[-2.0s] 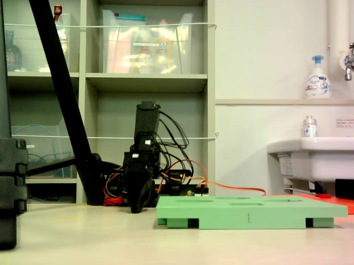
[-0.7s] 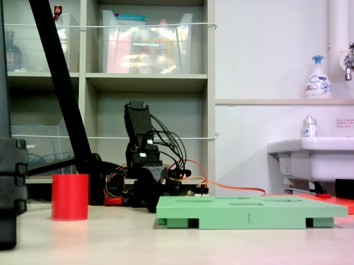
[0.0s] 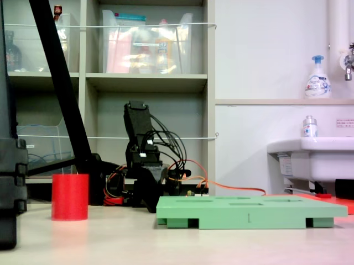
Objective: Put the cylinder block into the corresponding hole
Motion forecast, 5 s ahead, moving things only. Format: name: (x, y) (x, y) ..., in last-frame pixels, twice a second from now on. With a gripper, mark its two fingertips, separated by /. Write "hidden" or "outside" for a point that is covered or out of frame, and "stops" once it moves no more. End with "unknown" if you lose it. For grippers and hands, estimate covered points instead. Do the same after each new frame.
red cylinder block: (70, 197) (70, 197) (70, 197) (70, 197) (70, 197) (70, 197) (69, 197) (62, 197) (43, 199) stops
black robot gripper: (153, 212)/(152, 210) (153, 212)/(155, 181) (125, 194)/(111, 157) (96, 169)/(86, 160) (92, 179)/(76, 167) (89, 184)/(61, 174) (83, 190)/(51, 181) (70, 198)/(55, 187) (64, 199)/(58, 191) (61, 198)/(48, 189) (56, 200)/(41, 190)

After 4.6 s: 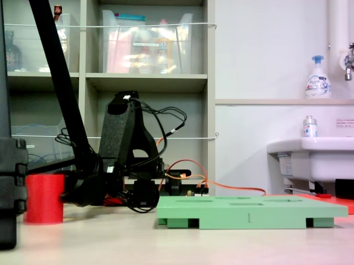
red cylinder block: (44, 199) (41, 199) (38, 199) (73, 176) (133, 138) (183, 151) (192, 174) (197, 179) (191, 178) (192, 180) (195, 181)
black robot gripper: (61, 198)/(46, 188) (54, 200)/(40, 191) (47, 203)/(33, 193) (86, 180)/(61, 175) (154, 140)/(113, 144) (205, 149)/(163, 151) (214, 174)/(171, 178) (218, 179)/(174, 183) (213, 178)/(170, 182) (214, 181)/(170, 184) (217, 182)/(172, 186)

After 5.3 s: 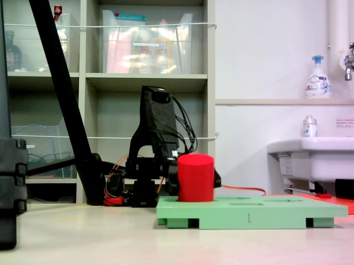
red cylinder block: (196, 179) (195, 187) (194, 194) stops
black robot gripper: (218, 181)/(173, 186) (216, 189)/(173, 192) (215, 191)/(171, 194) (210, 187)/(160, 186) (177, 168)/(141, 150) (135, 172)/(124, 140) (145, 207)/(144, 199) (145, 209)/(145, 203) (145, 211)/(145, 208) stops

